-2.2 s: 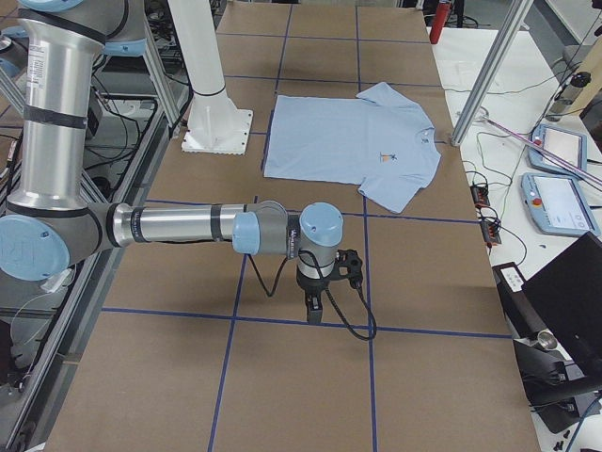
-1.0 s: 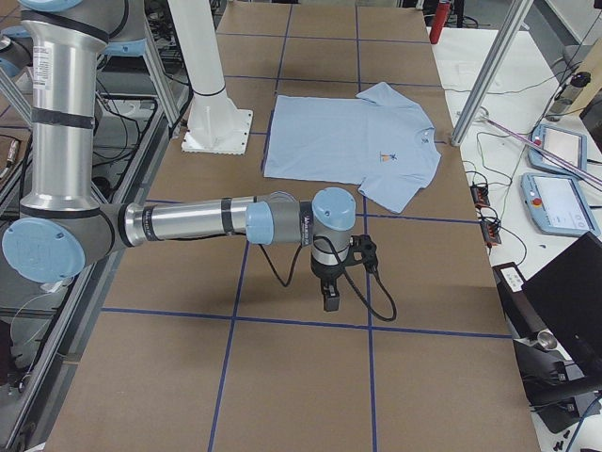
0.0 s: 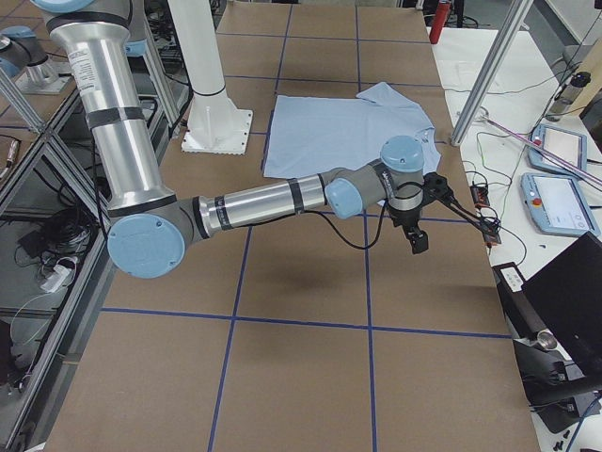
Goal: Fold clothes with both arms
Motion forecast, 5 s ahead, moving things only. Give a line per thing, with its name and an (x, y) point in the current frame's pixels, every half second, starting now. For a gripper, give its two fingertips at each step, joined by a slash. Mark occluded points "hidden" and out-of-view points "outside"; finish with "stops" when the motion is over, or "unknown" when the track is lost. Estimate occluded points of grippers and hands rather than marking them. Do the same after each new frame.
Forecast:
robot's right gripper: (396, 227)/(413, 252) (415, 204)/(424, 228) (407, 195)/(409, 211) (402, 201)/(404, 213) (399, 202)/(401, 214) (398, 205)/(399, 216) (398, 207)/(399, 217) (398, 210)/(399, 213) (401, 195)/(401, 196) (398, 164)/(398, 164) (392, 151)/(392, 151)

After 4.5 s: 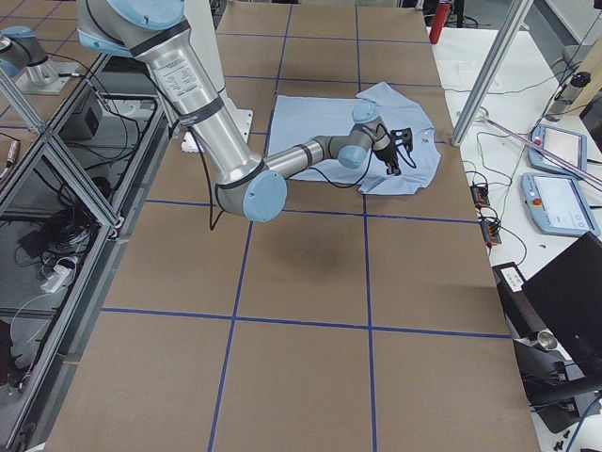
robot's left gripper: outside outside outside outside (388, 13)/(380, 22) (390, 41)/(386, 49) (387, 65)/(387, 69) (387, 71)/(387, 76) (385, 78)/(385, 82) (383, 80)/(383, 85) (382, 82)/(382, 87)
robot's right gripper: (397, 162)/(397, 162) (392, 151)/(392, 151) (390, 150)/(390, 152) (404, 133)/(405, 148) (428, 152)/(436, 171) (431, 177)/(441, 199) (428, 182)/(438, 204) stops

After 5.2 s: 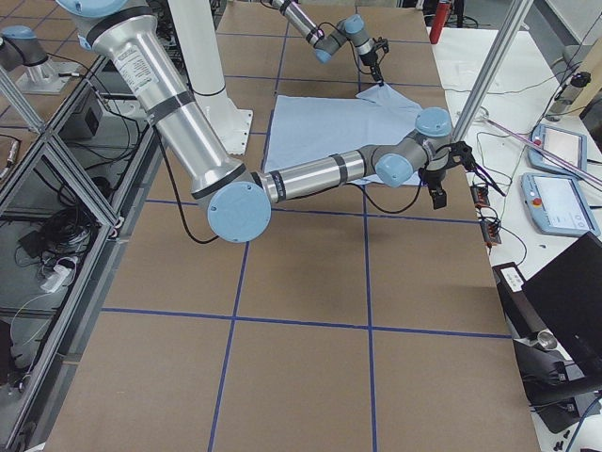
robot's left gripper: (381, 83)/(382, 87) (382, 85)/(382, 86) (387, 87)/(387, 88) (384, 101)/(384, 101) (382, 111)/(382, 112) (381, 115)/(381, 115) (381, 110)/(380, 116) (367, 92)/(365, 101) (342, 79)/(340, 85) (305, 80)/(305, 84) (282, 91)/(283, 96)
robot's right gripper: (426, 185)/(437, 207) (426, 185)/(437, 207) (427, 185)/(437, 207) (427, 185)/(437, 207) (427, 185)/(437, 207) (426, 186)/(436, 209) (420, 177)/(427, 200) (385, 155)/(385, 178) (331, 144)/(326, 165) (288, 147)/(280, 164) (280, 144)/(272, 160)

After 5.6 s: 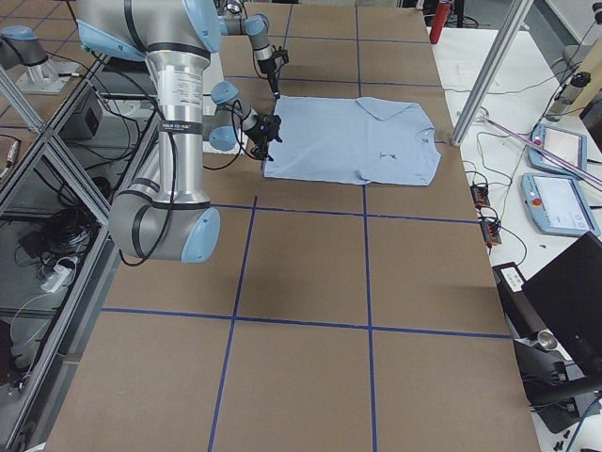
robot's right gripper: (281, 143)/(273, 160) (281, 142)/(273, 160) (281, 142)/(273, 160) (279, 145)/(271, 162) (275, 159)/(268, 170) (271, 166)/(264, 176) (270, 168)/(263, 178) (270, 168)/(264, 177) (270, 169)/(264, 178) stops

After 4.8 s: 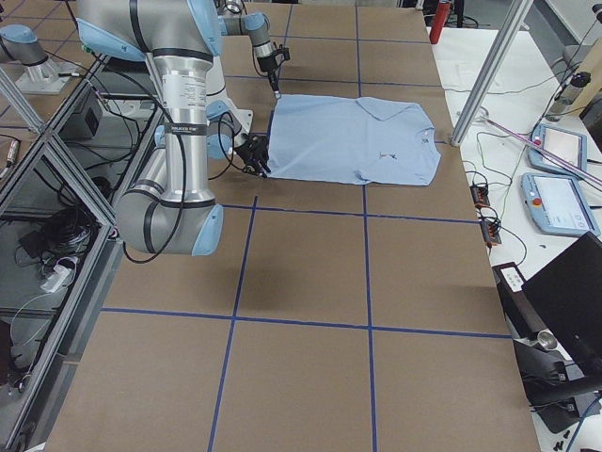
light blue t-shirt: (351, 140) (344, 136) (338, 132) (330, 130) (335, 132) (346, 135) (353, 138) stops
robot's left gripper: (279, 99)/(279, 99) (279, 98)/(279, 98) (272, 77)/(272, 77) (268, 52)/(268, 52) (298, 50)/(298, 50) (332, 55)/(332, 55) (357, 66)/(357, 67) (371, 83)/(371, 83) (374, 95)/(374, 95) (374, 94)/(374, 96) (360, 81)/(359, 88)
robot's right gripper: (269, 173)/(266, 178) (271, 173)/(271, 173) (263, 147)/(263, 147) (255, 123)/(255, 124) (288, 120)/(287, 120) (331, 127)/(331, 127) (364, 143)/(364, 143) (379, 158)/(379, 158) (380, 172)/(380, 172) (380, 169)/(379, 172) (382, 152)/(379, 167)

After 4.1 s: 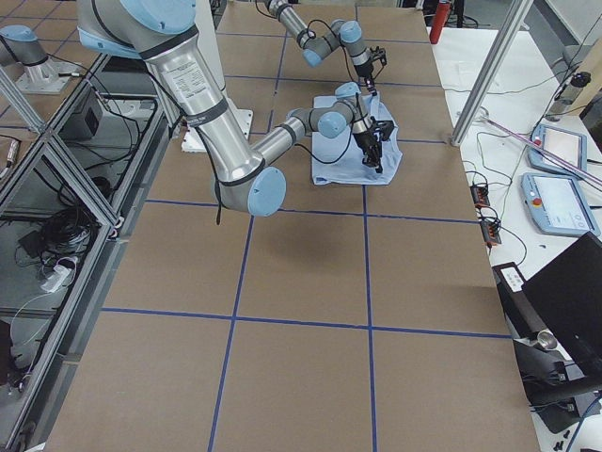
robot's left gripper: (374, 96)/(374, 96) (373, 91)/(373, 94) (355, 80)/(353, 88) (345, 85)/(344, 91) (334, 87)/(334, 95) (327, 92)/(326, 100) (323, 97)/(323, 102) (320, 99)/(319, 103) (318, 99)/(318, 103) stops
robot's right gripper: (380, 172)/(380, 172) (381, 165)/(379, 171) (382, 150)/(379, 166) stops

